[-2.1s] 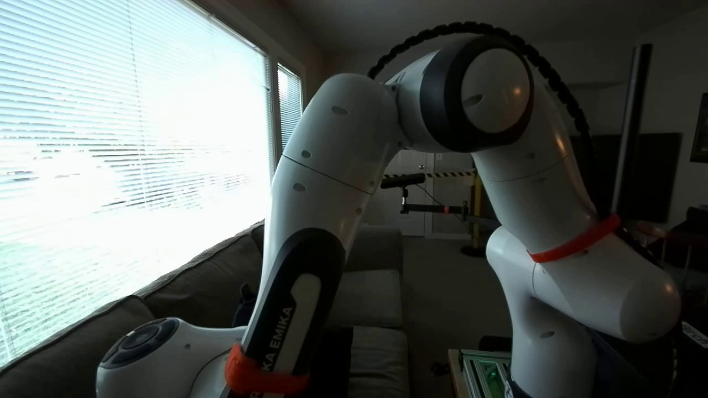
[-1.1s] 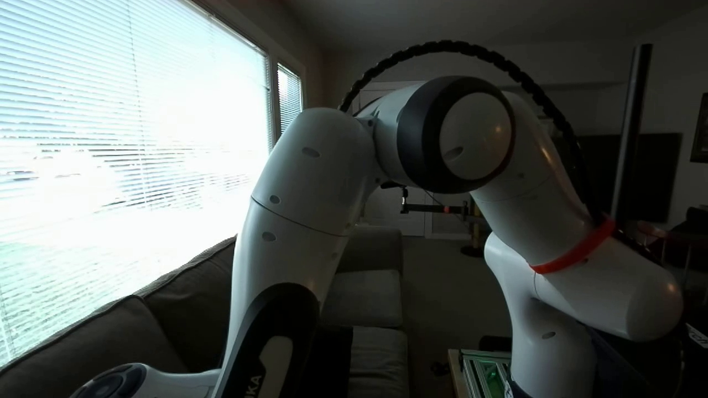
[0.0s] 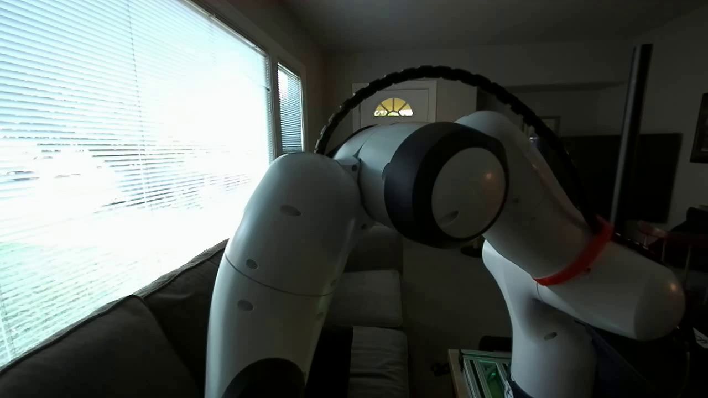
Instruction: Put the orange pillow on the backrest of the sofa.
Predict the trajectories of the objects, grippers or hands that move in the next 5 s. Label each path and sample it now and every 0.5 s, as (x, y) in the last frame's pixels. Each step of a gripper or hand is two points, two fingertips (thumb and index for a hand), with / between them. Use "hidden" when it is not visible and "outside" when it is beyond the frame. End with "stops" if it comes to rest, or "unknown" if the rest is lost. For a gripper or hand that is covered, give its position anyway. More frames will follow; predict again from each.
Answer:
orange pillow: hidden hidden hidden hidden hidden hidden hidden (86, 389) (105, 371) (129, 348) (150, 329)
gripper: outside outside outside outside outside outside outside outside (128, 329)/(125, 330) (131, 274)/(129, 274) (150, 245)/(148, 246)

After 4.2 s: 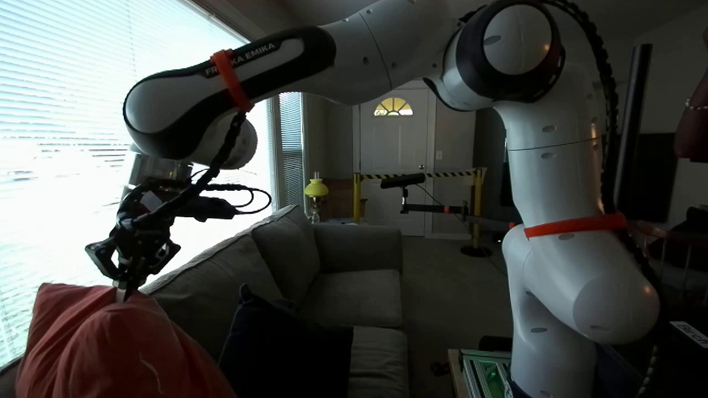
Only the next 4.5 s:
orange pillow: (116, 359) (137, 341) (158, 322) (178, 303) (194, 287) (188, 303) (183, 318) stops
human hand: outside outside outside (686, 39)/(673, 41) (678, 43)/(663, 44) (676, 46)/(660, 48) (674, 50)/(657, 51) (687, 48)/(672, 51) (695, 57)/(678, 63) (692, 65)/(675, 72)
gripper: (128, 302)/(126, 303) (135, 259)/(133, 259) (164, 239)/(163, 239) (193, 221)/(191, 221) (213, 209)/(212, 209) (234, 208)/(232, 208) (249, 204)/(227, 206) (238, 215)/(200, 218) (218, 234)/(174, 234) (215, 276)/(166, 277)

